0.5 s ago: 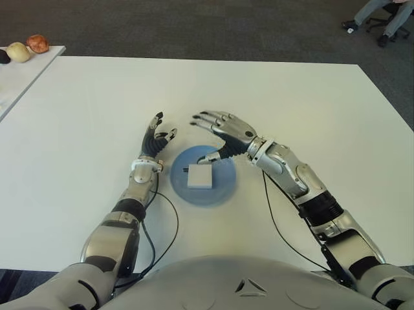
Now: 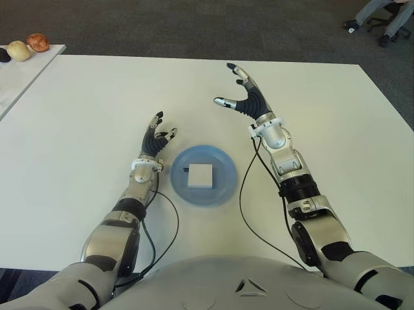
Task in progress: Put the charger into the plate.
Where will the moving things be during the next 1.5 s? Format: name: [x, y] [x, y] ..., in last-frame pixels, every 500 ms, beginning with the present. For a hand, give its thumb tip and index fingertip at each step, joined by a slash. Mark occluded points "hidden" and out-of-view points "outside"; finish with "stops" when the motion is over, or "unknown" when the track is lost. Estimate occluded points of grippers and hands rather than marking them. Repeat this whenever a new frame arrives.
right robot hand: [215, 100]/[228, 64] [227, 114]/[245, 90] [225, 124]/[239, 101] [224, 133]/[234, 113]

